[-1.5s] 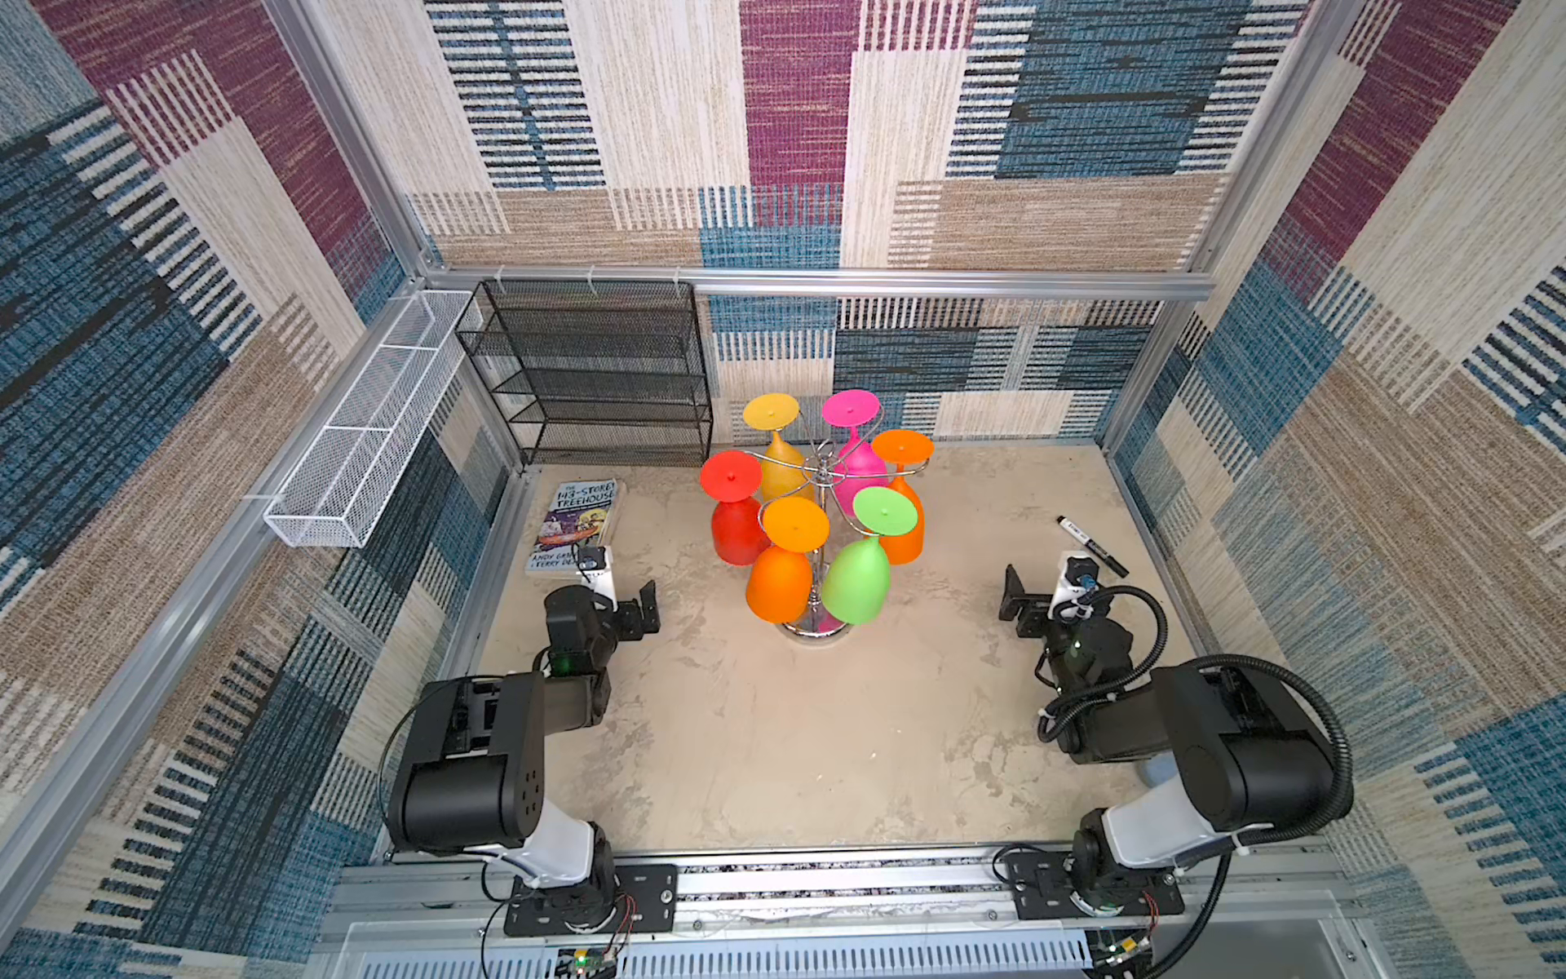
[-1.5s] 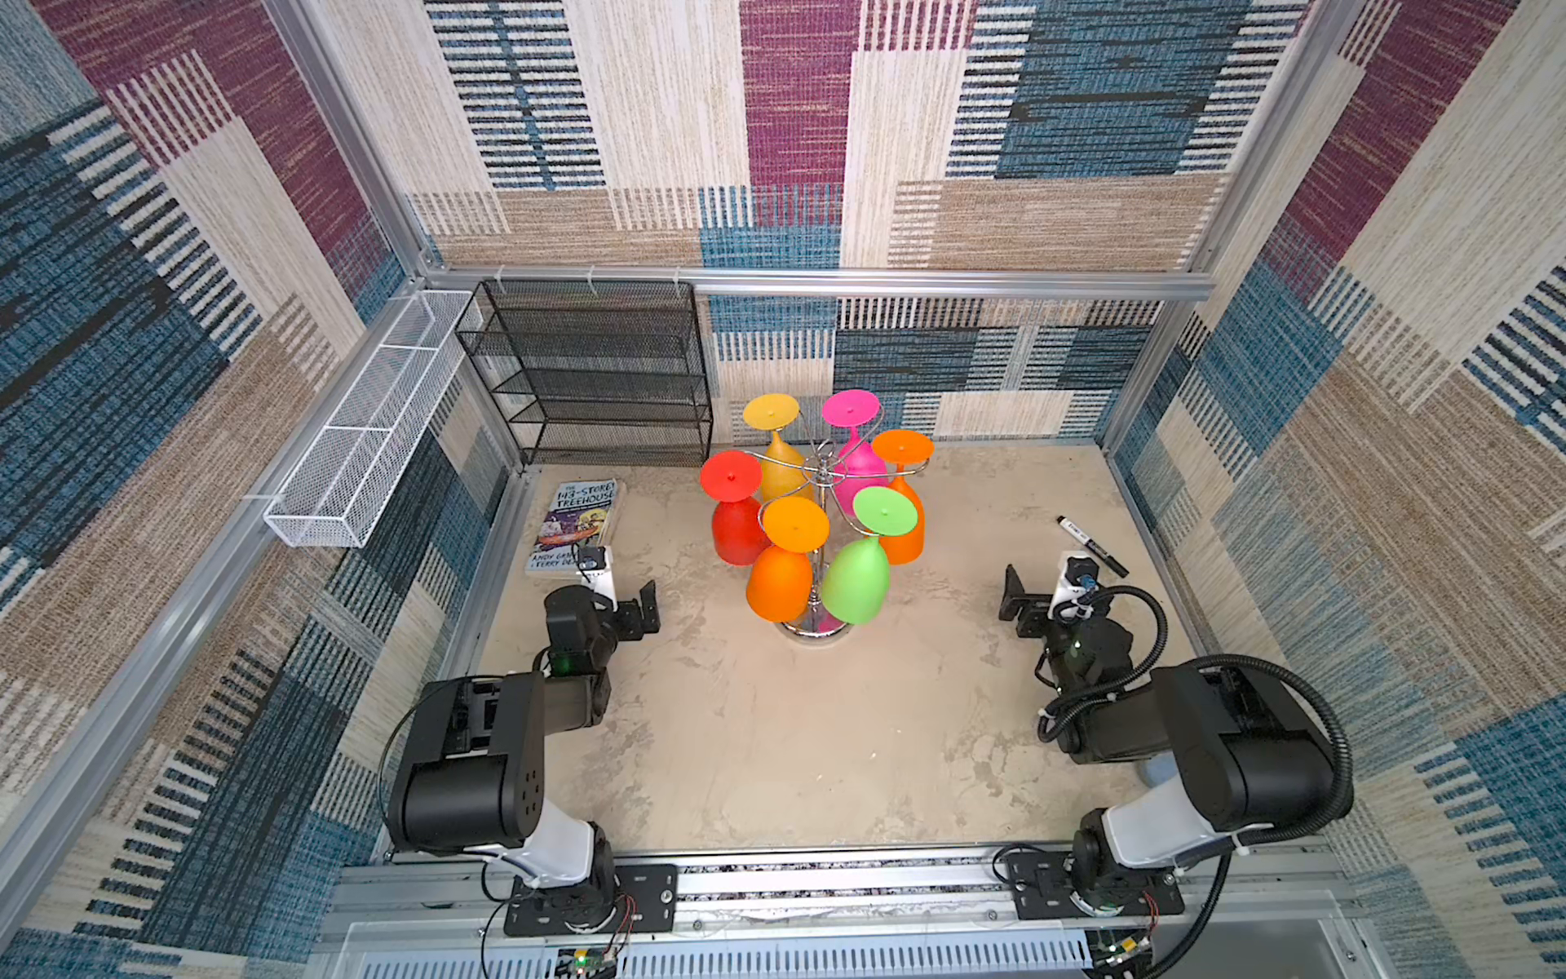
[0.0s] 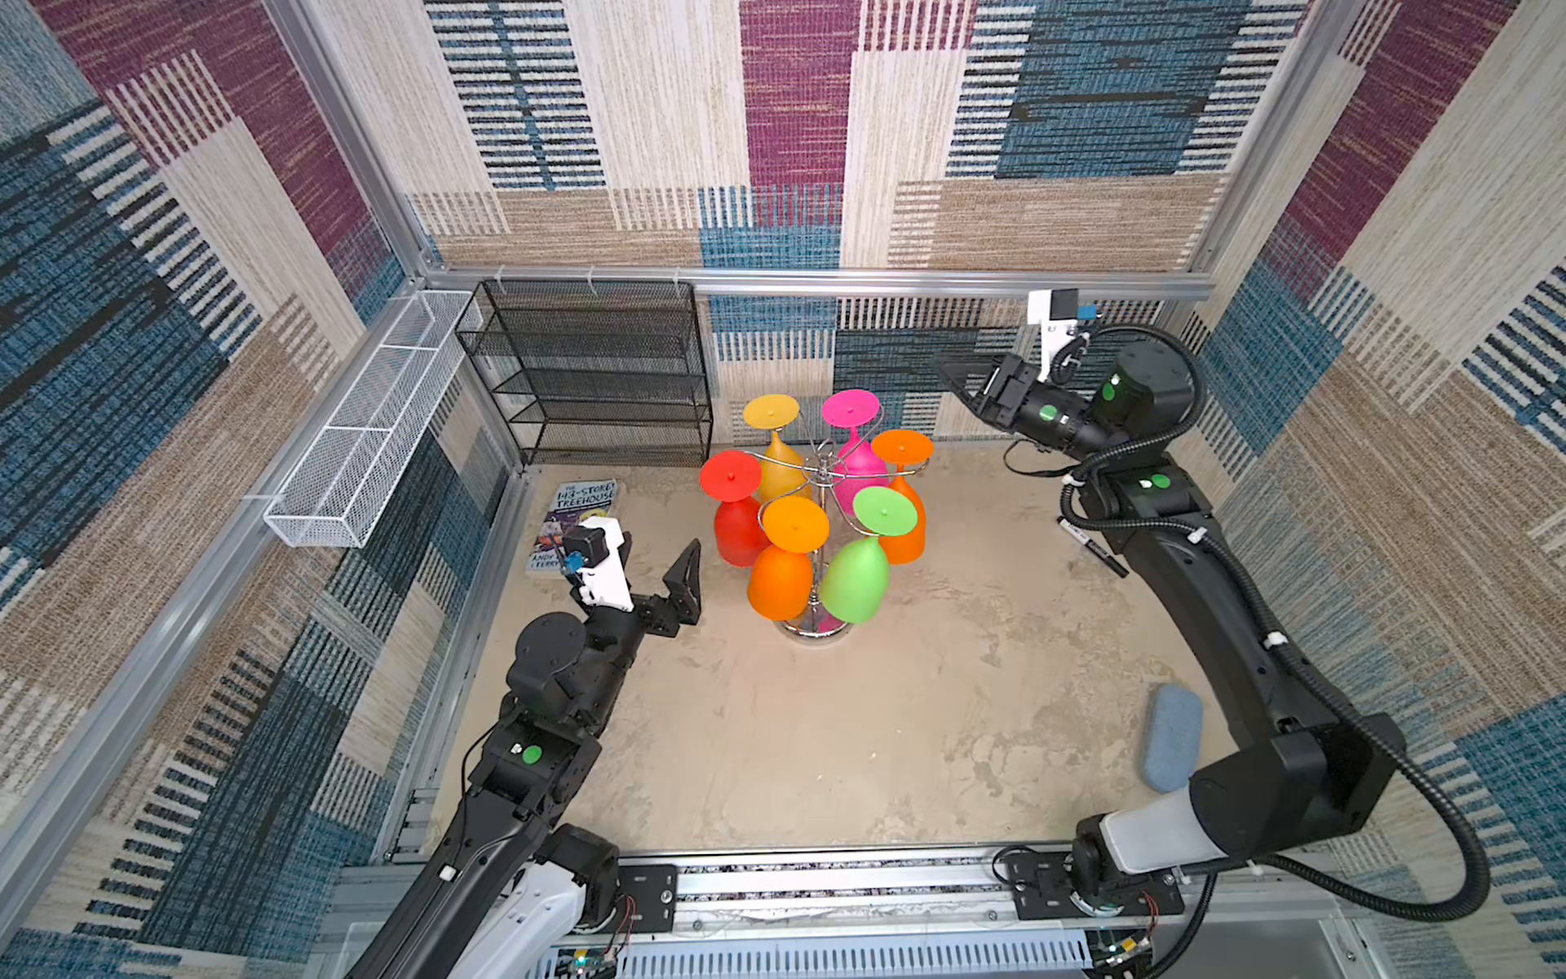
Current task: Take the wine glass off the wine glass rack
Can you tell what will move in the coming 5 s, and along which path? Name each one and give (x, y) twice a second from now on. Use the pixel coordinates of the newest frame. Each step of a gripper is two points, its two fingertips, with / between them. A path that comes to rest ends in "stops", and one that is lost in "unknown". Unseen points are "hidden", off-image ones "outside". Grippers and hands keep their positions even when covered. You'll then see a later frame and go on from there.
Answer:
pink wine glass: (856, 458) (856, 458) (856, 458) (857, 458) (859, 458) (863, 452) (864, 446) (867, 441) (870, 440) (879, 434) (896, 431)
robot's right gripper: (934, 359)/(944, 369) (872, 356)/(885, 371) (871, 366)/(888, 383) (869, 379)/(887, 396) (862, 382)/(879, 398) (854, 386)/(871, 400) (857, 395)/(867, 404) (864, 403)/(865, 404) (875, 406)/(876, 407) (889, 394)/(889, 396) (908, 391)/(908, 393)

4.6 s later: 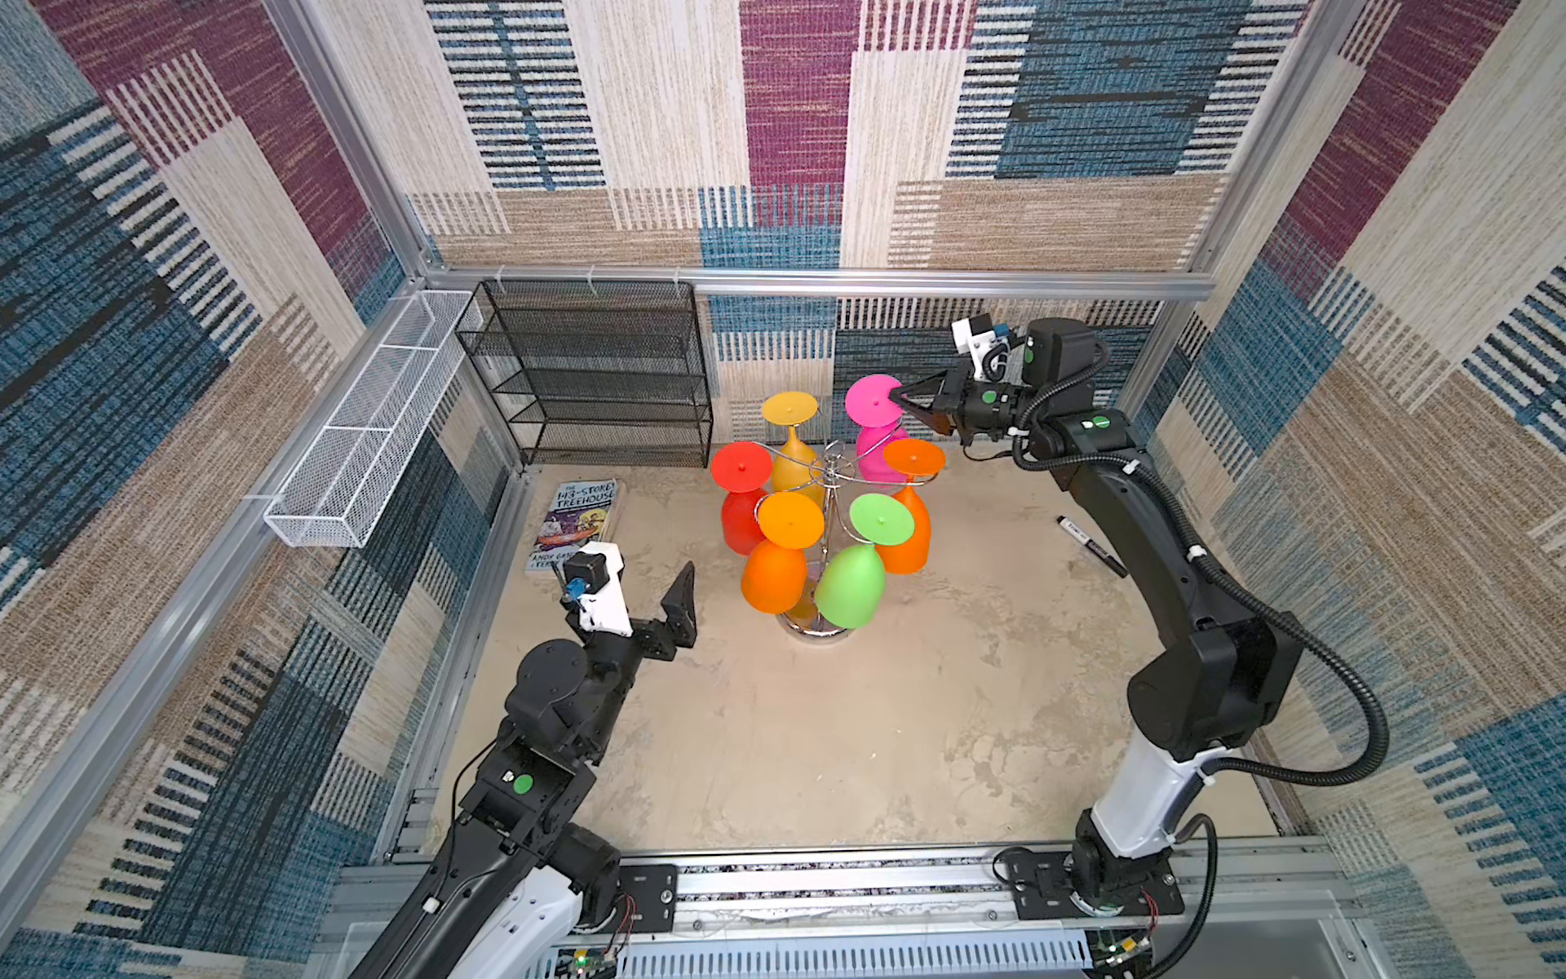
pink wine glass: (881, 433) (896, 431) (896, 433) (895, 436) (915, 415) (935, 394) (960, 377) (1001, 374) (936, 447) (887, 479) (832, 460)
robot's left gripper: (626, 559)/(692, 566) (626, 559)/(693, 566) (628, 558)/(694, 566) (628, 558)/(694, 566) (625, 559)/(691, 565) (625, 559)/(691, 566) (625, 558)/(691, 565) (673, 507)/(737, 535) (791, 456)/(816, 511) (798, 431)/(791, 482) (802, 447)/(792, 495)
robot's right gripper: (893, 393)/(894, 394) (908, 391)/(909, 392) (911, 394)/(912, 396) (895, 408)/(896, 409) (878, 397)/(879, 399) (895, 361)/(896, 362) (981, 340)/(982, 341) (1050, 380)/(1050, 380) (1015, 490)/(1013, 487) (976, 519)/(974, 517) (916, 473)/(914, 472)

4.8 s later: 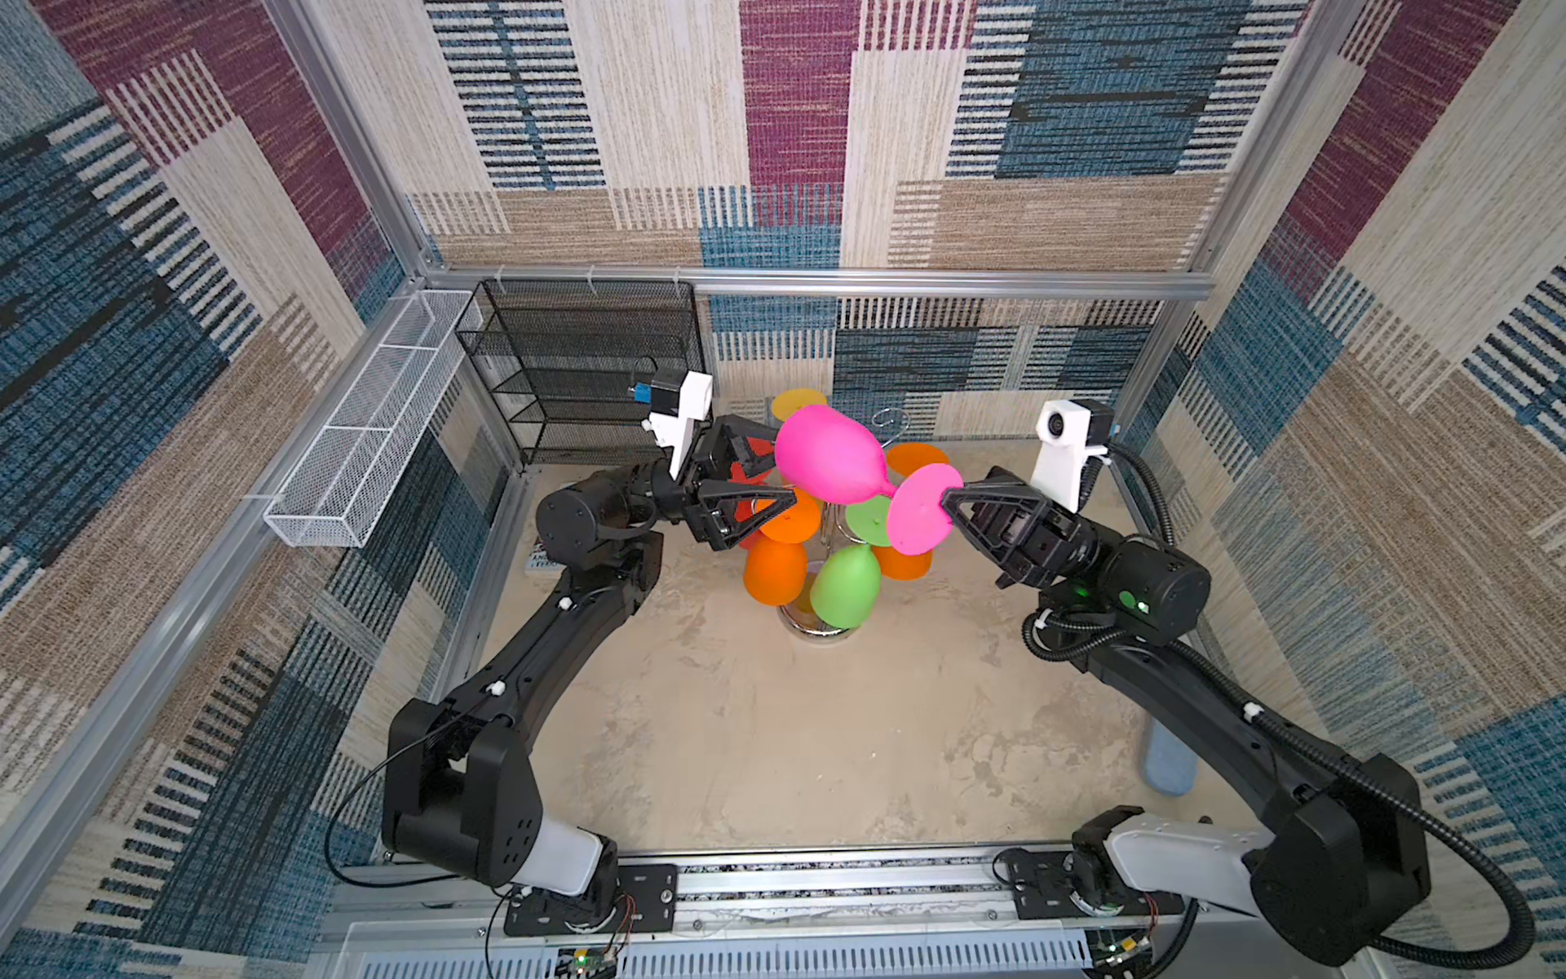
pink wine glass: (861, 472) (818, 450) (813, 438) (816, 438) (810, 439) (845, 449) (881, 547) (876, 673) (844, 710) (839, 729) (839, 729)
robot's left gripper: (803, 443)/(793, 496) (795, 454)/(788, 487) (791, 456)/(787, 481) (787, 465)/(786, 471) (780, 469)/(780, 471) (809, 451)/(809, 453) (874, 602)/(875, 606) (864, 701)/(864, 704) (845, 747)/(845, 749) (845, 758)/(845, 761) (844, 740)/(847, 758)
robot's right gripper: (947, 497)/(944, 495) (907, 445)/(905, 444) (918, 406)/(915, 406) (924, 400)/(922, 401) (970, 385)/(939, 384) (1032, 385)/(1048, 359) (1045, 427)/(1092, 433) (1052, 456)/(1108, 472) (1046, 472)/(1102, 488) stops

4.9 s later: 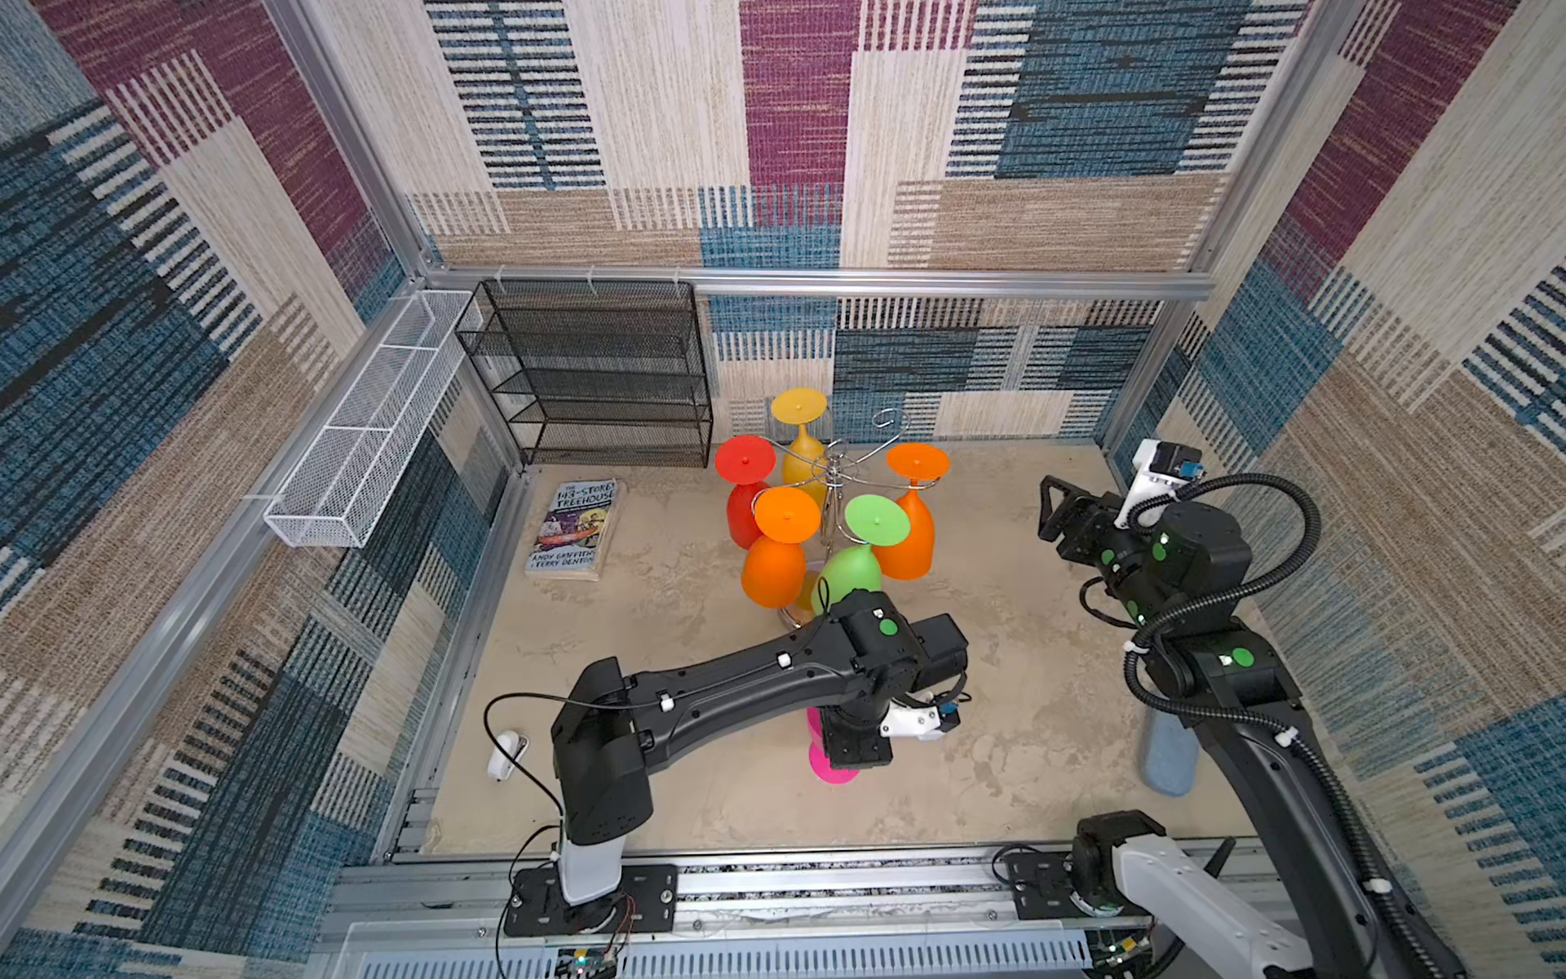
orange wine glass: (908, 516) (908, 516) (908, 516) (908, 516) (908, 516) (908, 516) (908, 514) (907, 504) (906, 493) (905, 485) (913, 477)
robot's left gripper: (843, 745)/(846, 761) (847, 684)/(853, 713) (740, 583)/(778, 642) (676, 543)/(738, 593) (690, 544)/(750, 596) (695, 547)/(753, 599) (692, 549)/(751, 601) (693, 553)/(750, 605) (686, 556)/(744, 607) stops
robot's right gripper: (1047, 480)/(1103, 496) (1027, 480)/(1073, 487) (981, 484)/(999, 486) (962, 489)/(972, 497) (952, 478)/(958, 487) (945, 470)/(949, 479) (941, 458)/(944, 466) (938, 460)/(941, 465) (940, 460)/(941, 462) stops

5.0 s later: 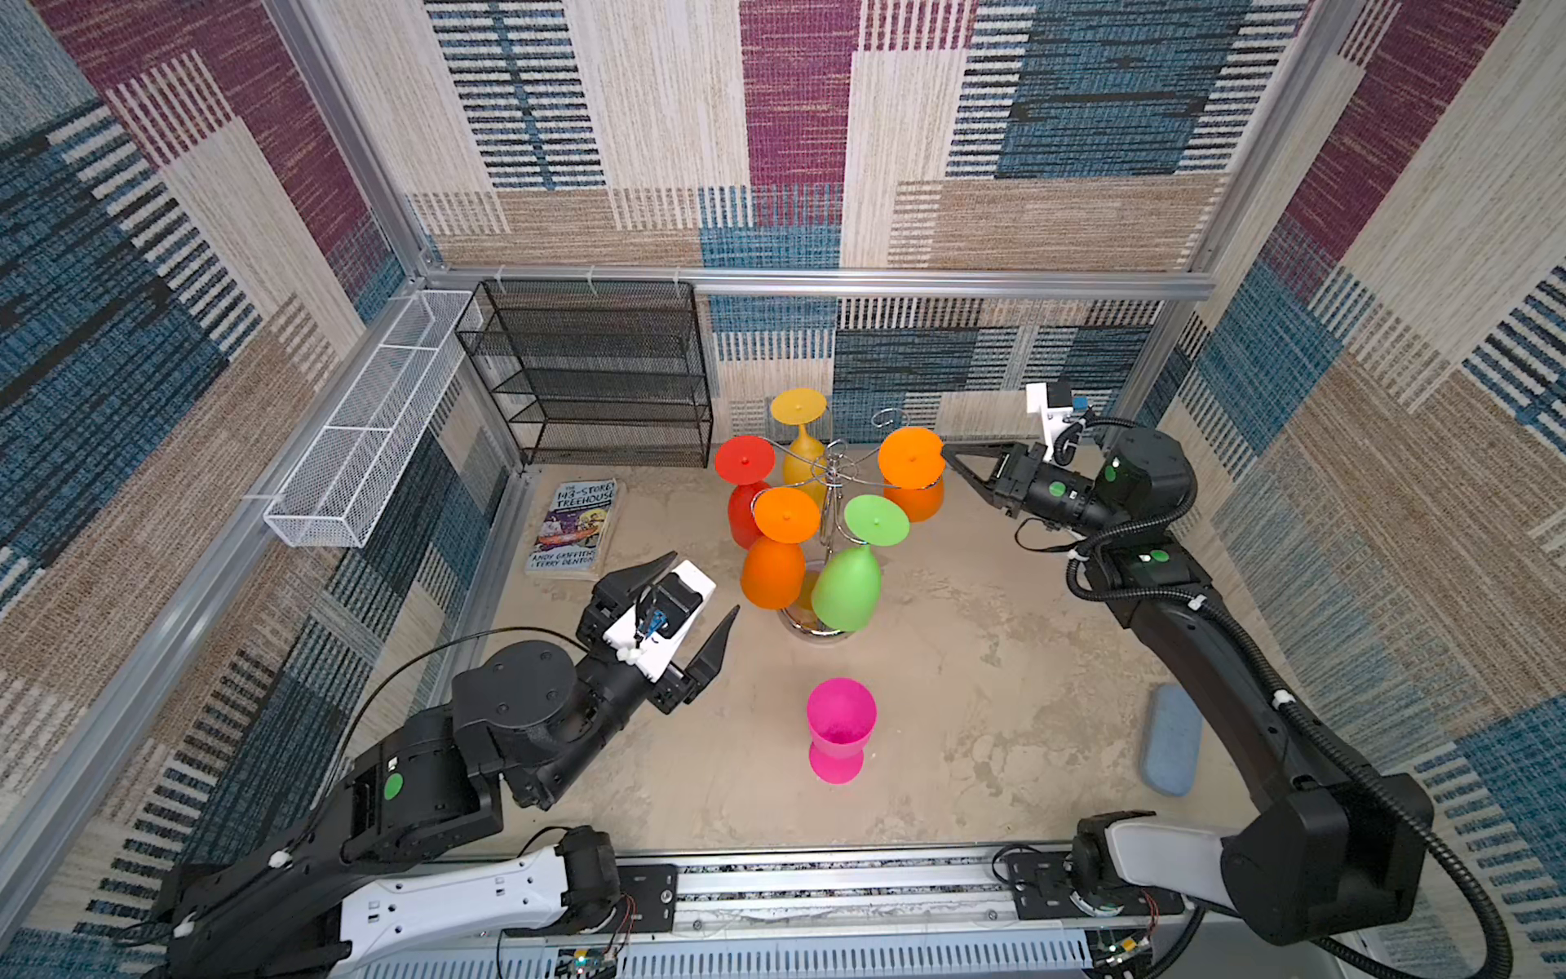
orange wine glass: (913, 477) (913, 477) (917, 482) (922, 485) (927, 487) (932, 493) (924, 497) (897, 492) (891, 475) (929, 457) (975, 429)
robot's right gripper: (944, 451)/(944, 451) (945, 454)/(945, 454) (950, 458)/(950, 458) (953, 461)/(953, 462) (961, 459)/(961, 460) (968, 468)/(968, 469) (959, 477)/(959, 477) (930, 467)/(931, 468) (923, 444)/(923, 445) (960, 429)/(960, 430) (1016, 418)/(1016, 418)

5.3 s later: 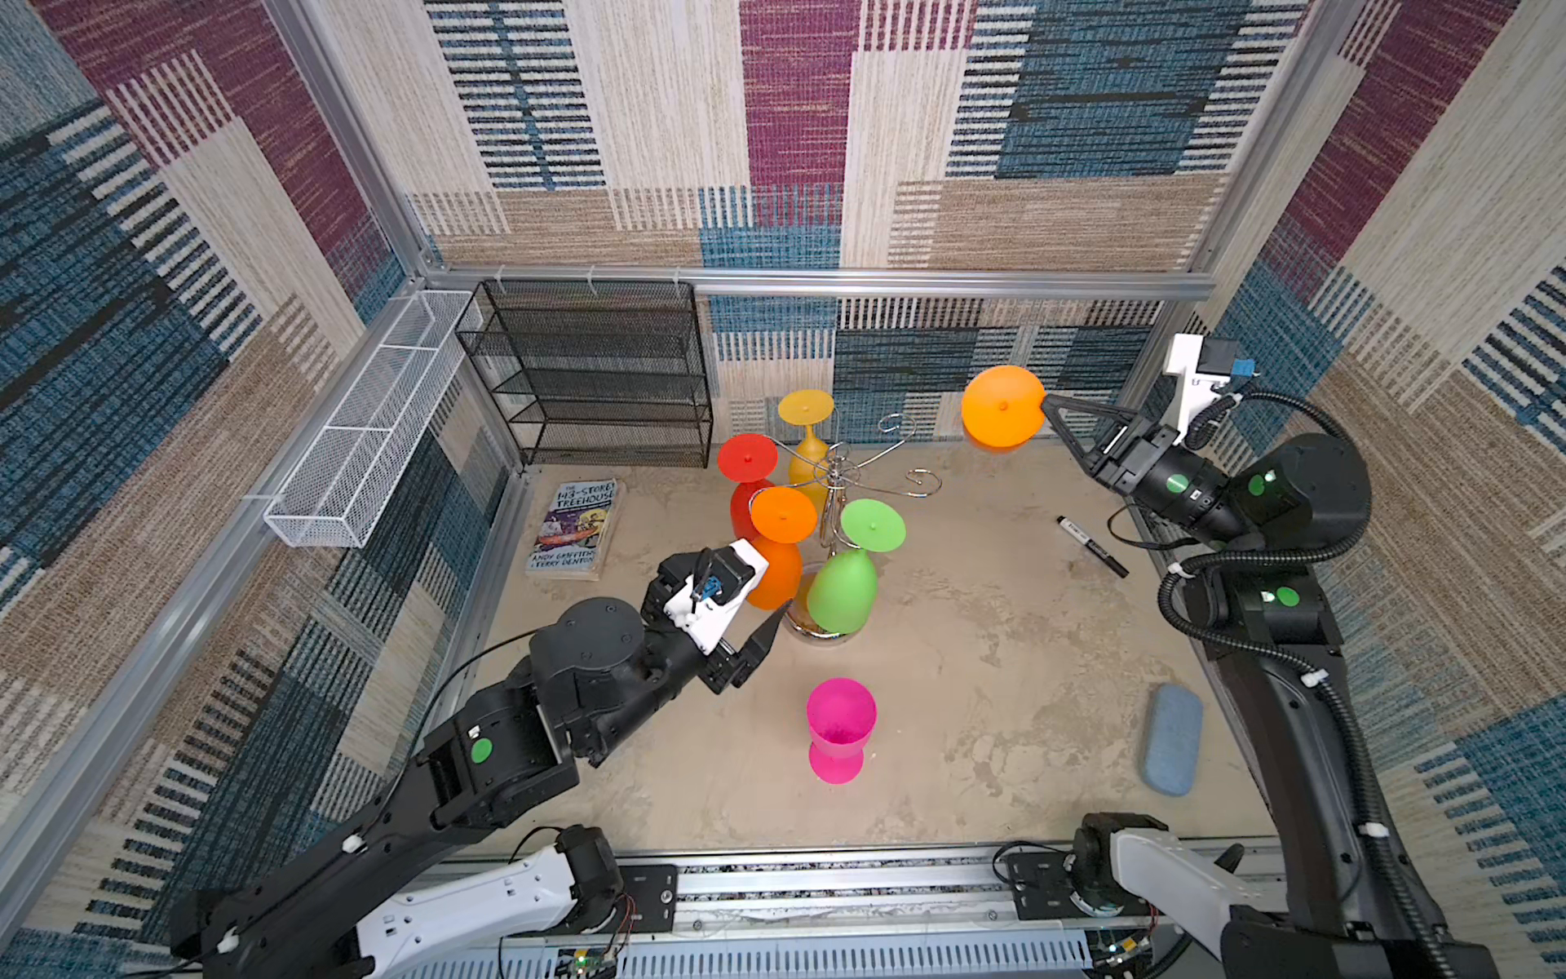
orange wine glass: (1003, 409) (999, 408) (962, 419) (919, 433) (886, 444) (871, 447) (865, 446) (860, 449) (853, 453) (855, 449) (864, 445)
robot's left gripper: (738, 550)/(789, 601) (777, 512)/(821, 562) (799, 476)/(832, 524) (798, 456)/(817, 496) (809, 441)/(814, 477) (815, 448)/(812, 474) (811, 461)/(809, 475) (804, 473)/(802, 483) (798, 482)/(797, 484) (796, 481)/(795, 484) (828, 502)/(829, 505)
robot's right gripper: (1047, 401)/(1047, 401) (1056, 404)/(1055, 404) (1045, 422)/(1043, 422) (1002, 440)/(1001, 439) (973, 446)/(971, 446) (962, 447)/(961, 447) (969, 436)/(967, 436) (975, 430)/(973, 429) (963, 437)/(958, 437) (1013, 410)/(1008, 409) (1059, 431)/(1099, 448)

